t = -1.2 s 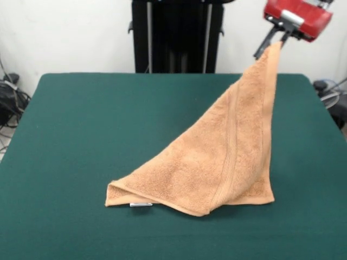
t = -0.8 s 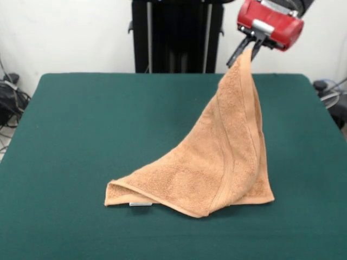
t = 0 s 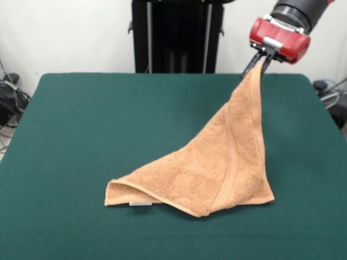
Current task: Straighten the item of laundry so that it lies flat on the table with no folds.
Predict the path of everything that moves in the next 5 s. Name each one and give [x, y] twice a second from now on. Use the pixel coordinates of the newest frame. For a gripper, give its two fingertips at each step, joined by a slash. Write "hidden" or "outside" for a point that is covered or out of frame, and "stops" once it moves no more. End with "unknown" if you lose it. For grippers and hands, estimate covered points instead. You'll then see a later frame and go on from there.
orange towel: [214, 163] [214, 162] [214, 163] [213, 164] [213, 163] [210, 163] [210, 164] [212, 163] [213, 165] [216, 168] [223, 170]
robot gripper: [242, 77]/[257, 82] [249, 81]/[262, 88] [254, 88]/[262, 93] [257, 97]/[263, 100] [256, 102]/[260, 100] [251, 106]/[253, 101] [253, 107]/[254, 101] [258, 106]/[259, 98] [269, 113]/[271, 106] [291, 130]/[294, 123] [310, 146]/[314, 140]

